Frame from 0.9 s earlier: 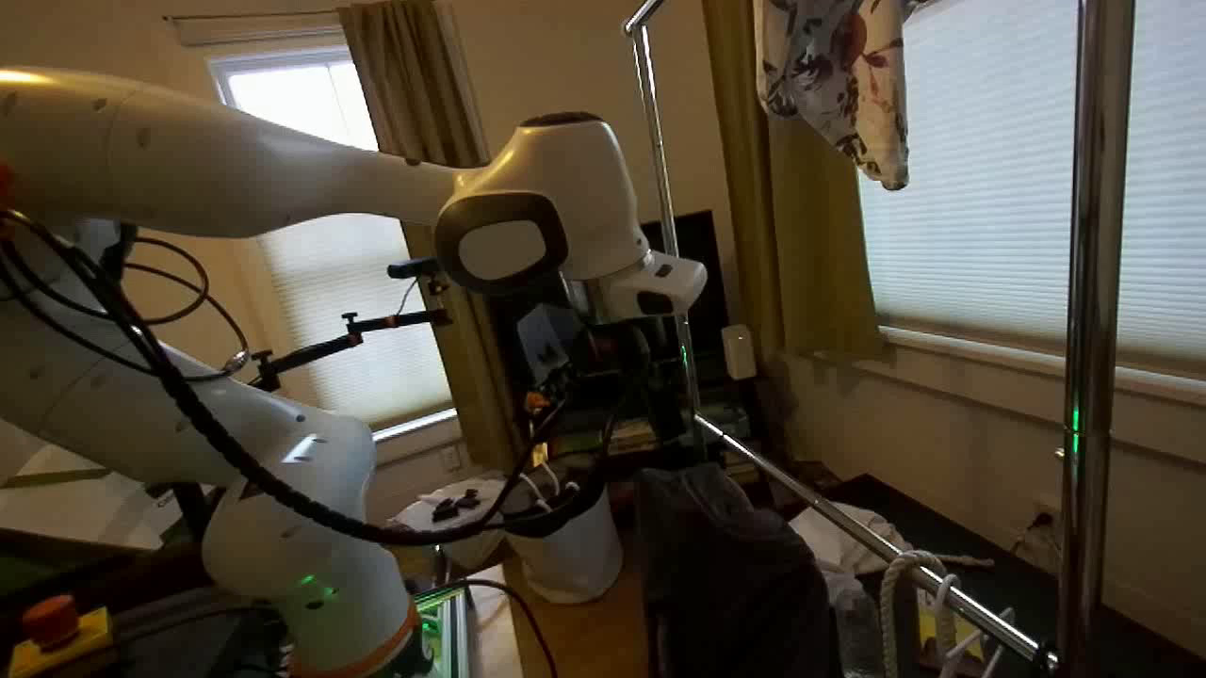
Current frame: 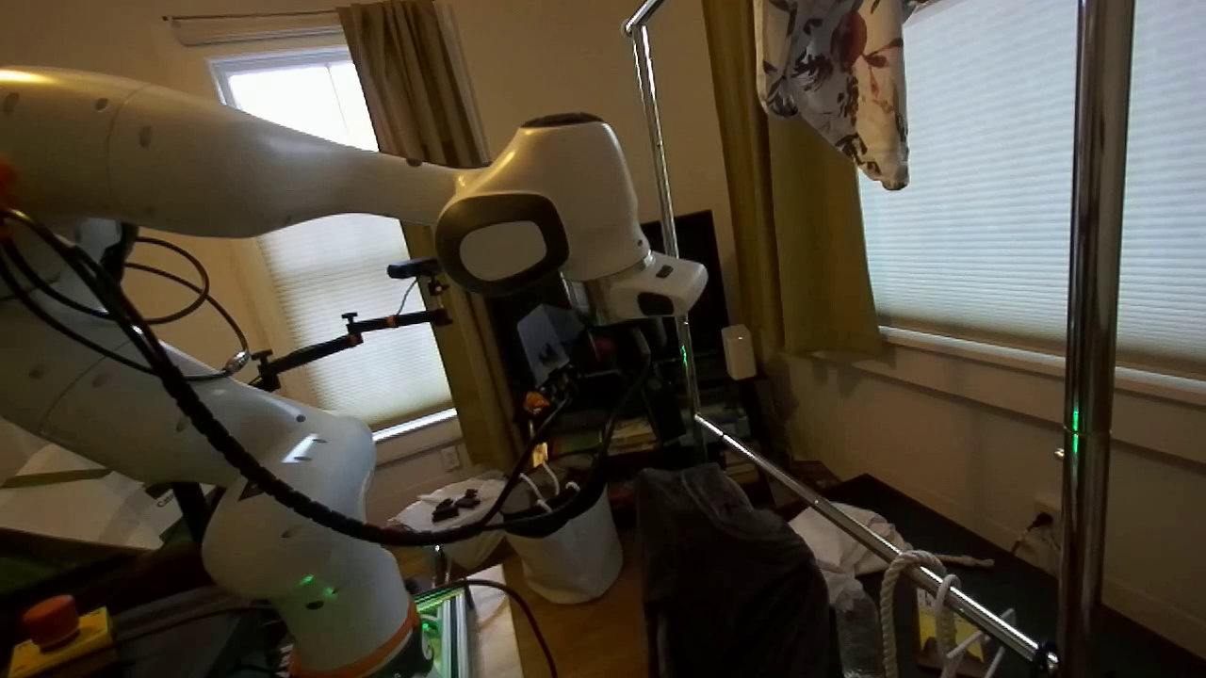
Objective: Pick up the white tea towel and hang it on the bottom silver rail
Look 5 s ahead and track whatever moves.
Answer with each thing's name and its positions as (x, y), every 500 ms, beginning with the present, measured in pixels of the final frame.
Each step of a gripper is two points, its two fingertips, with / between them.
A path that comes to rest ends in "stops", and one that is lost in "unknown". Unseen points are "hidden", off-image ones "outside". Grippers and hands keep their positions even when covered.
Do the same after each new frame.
white floral tea towel: (839, 68) (839, 68) (839, 68) (839, 68) (839, 68) (841, 68) (848, 68) (850, 67) (827, 84) (809, 242) (816, 451)
gripper: (674, 455)/(646, 414) (674, 451)/(646, 410) (707, 314)/(673, 289) (720, 223)/(682, 212) (737, 147)/(695, 147) (769, 88)/(722, 98) (808, 91)/(776, 98) (793, 88)/(791, 89) (786, 151)/(785, 152) (762, 361)/(760, 360) (717, 299)/(716, 298)

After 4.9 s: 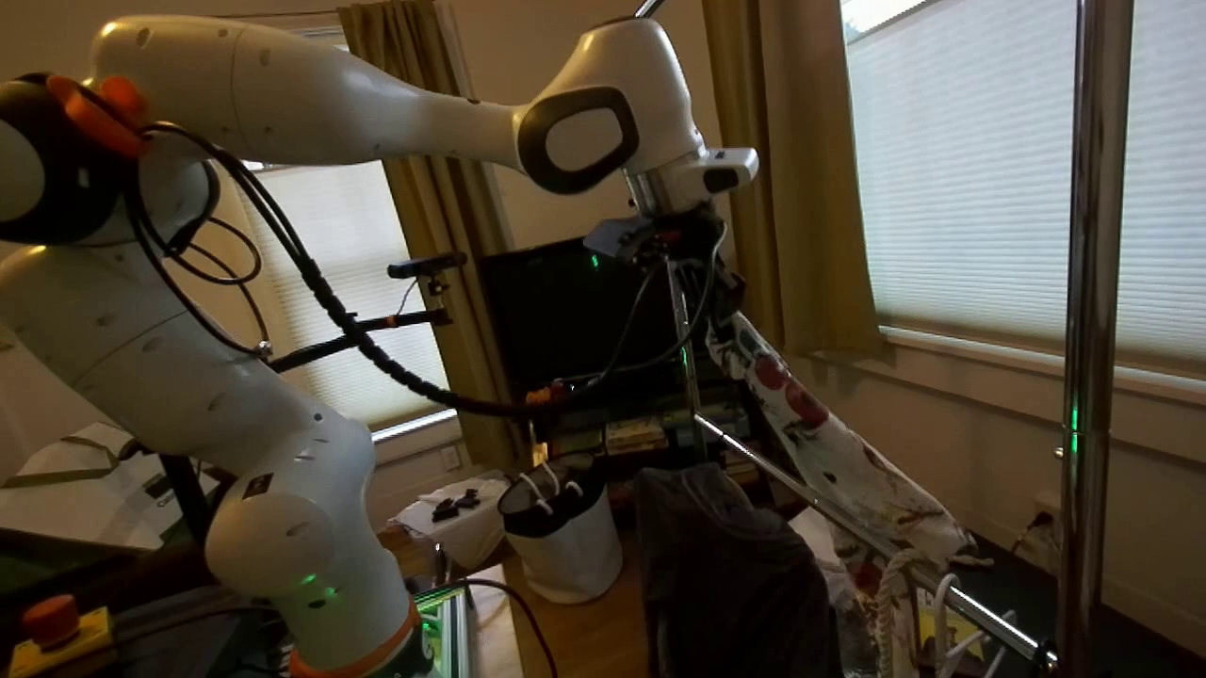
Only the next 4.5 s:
white floral tea towel: (852, 478) (728, 380) (768, 348) (789, 312) (838, 325) (843, 404) (827, 503) (822, 524) (802, 543) (793, 554)
gripper: (728, 343)/(727, 343) (689, 229)/(688, 229) (720, 189)/(719, 189) (751, 116)/(750, 116) (808, 123)/(807, 123) (822, 246)/(821, 246) (726, 356)/(725, 355) (712, 376)/(711, 374) (639, 481)/(639, 480) (597, 545)/(597, 543)

